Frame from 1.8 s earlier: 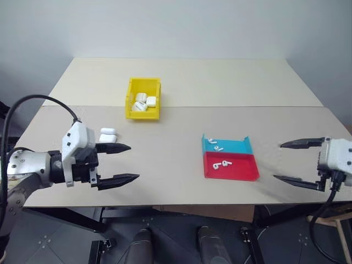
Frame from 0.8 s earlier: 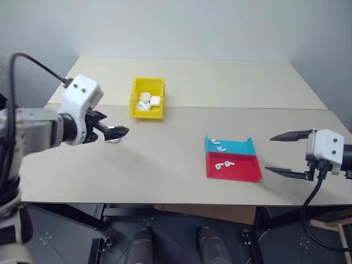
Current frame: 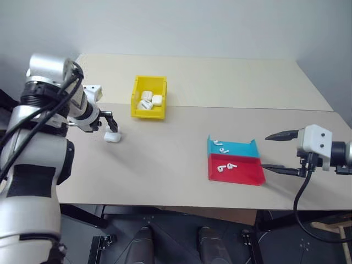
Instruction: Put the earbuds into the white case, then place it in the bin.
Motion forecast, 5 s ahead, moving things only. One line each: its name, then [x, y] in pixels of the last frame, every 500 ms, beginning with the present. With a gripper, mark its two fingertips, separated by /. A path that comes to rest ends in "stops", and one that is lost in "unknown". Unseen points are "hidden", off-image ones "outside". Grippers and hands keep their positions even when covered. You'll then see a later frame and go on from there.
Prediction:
white earbud charging case: [113, 134] [114, 134] [114, 134] [115, 134] [118, 130] [148, 113] [160, 125] [166, 145] [172, 166] stops
left gripper: [95, 125]/[116, 132] [102, 134]/[123, 139] [103, 134]/[123, 139] [106, 136]/[124, 140] [110, 133]/[125, 138] [144, 114]/[158, 124] [157, 122]/[170, 138] [164, 138]/[175, 159] [170, 155]/[181, 180] stops
right gripper: [265, 139]/[259, 165] [265, 147]/[259, 172] [266, 147]/[260, 172] [267, 146]/[260, 172] [267, 147]/[260, 172] [268, 140]/[260, 167] [255, 144]/[251, 168] [240, 151]/[239, 170] [224, 158]/[227, 172] [221, 159]/[223, 171] [218, 160]/[221, 170]

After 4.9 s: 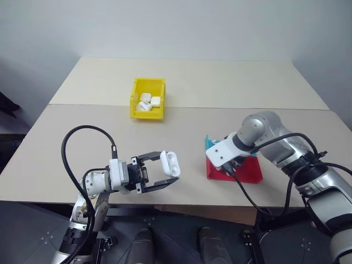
right gripper: [218, 160]/[221, 170] [218, 161]/[221, 170] [218, 163]/[221, 169] [219, 164]/[221, 168] [221, 156]/[222, 159] [238, 171]/[238, 176] [243, 180]/[245, 191] [243, 183]/[244, 193] stops

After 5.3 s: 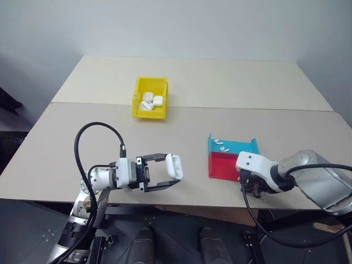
white earbud charging case: [174, 167] [174, 167] [175, 165] [192, 141] [196, 144] [197, 145] [194, 149] [185, 158] [175, 160] stops
white earbud: hidden hidden [241, 174] [230, 112] [213, 122] [202, 131] [197, 137] [186, 151] [176, 153] stops
left gripper: [173, 155]/[181, 180] [173, 155]/[181, 180] [173, 154]/[181, 179] [190, 131]/[202, 160] [193, 133]/[206, 165] [195, 134]/[207, 167] [191, 138]/[203, 169] [183, 147]/[191, 174] [173, 150]/[182, 174] [172, 152]/[181, 176] [171, 152]/[180, 175]
right gripper: [243, 186]/[244, 191] [244, 186]/[244, 191] [240, 171]/[240, 177] [226, 104]/[224, 118] [208, 115]/[207, 129] [197, 124]/[197, 137] [201, 115]/[199, 132] [210, 95]/[206, 119] [218, 122]/[219, 136] [217, 139]/[221, 148] [216, 140]/[221, 150]

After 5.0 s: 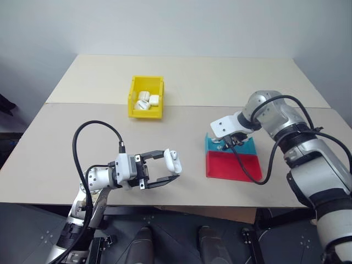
white earbud charging case: [173, 162] [174, 162] [174, 163] [175, 163] [175, 164] [175, 165] [183, 144] [192, 140] [198, 136] stops
white earbud: [174, 155] [175, 156] [175, 156] [177, 157] [176, 157] [176, 158] [184, 136] [194, 131] [200, 128] stops
white earbud: [221, 148] [220, 148] [220, 148] [219, 148] [219, 147] [219, 146] [229, 107] [222, 115] [214, 124] [206, 134] [205, 135]
left gripper: [171, 152]/[180, 175] [171, 152]/[181, 176] [172, 153]/[182, 176] [173, 153]/[182, 177] [173, 154]/[182, 178] [173, 155]/[181, 178] [179, 135]/[193, 160] [188, 130]/[202, 158] [195, 126]/[209, 156] stops
right gripper: [216, 140]/[221, 150] [216, 141]/[221, 150] [216, 143]/[220, 150] [216, 144]/[220, 151] [217, 145]/[219, 150] [216, 144]/[218, 149] [228, 102]/[225, 112] [223, 110]/[217, 121] [217, 119]/[209, 130] [207, 129]/[202, 140] [205, 130]/[200, 144]

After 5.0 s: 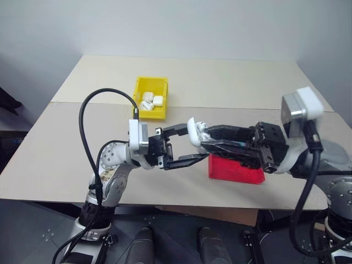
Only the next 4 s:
white earbud charging case: [199, 135] [199, 135] [206, 140] [216, 146] hidden hidden hidden [146, 104] [143, 106]
left gripper: [196, 125]/[210, 155] [196, 125]/[210, 153] [202, 128]/[215, 155] [211, 131]/[222, 156] [183, 108]/[195, 120] [150, 75]/[164, 71] [147, 86]/[167, 89] [151, 92]/[167, 109] [114, 149]/[123, 171]
right gripper: [205, 130]/[200, 144] [218, 122]/[215, 133] [212, 123]/[209, 131] [195, 134]/[194, 137] [203, 124]/[202, 126] [217, 107]/[217, 109] [218, 117]/[218, 119] [242, 141]/[241, 143] [273, 163]/[272, 164]

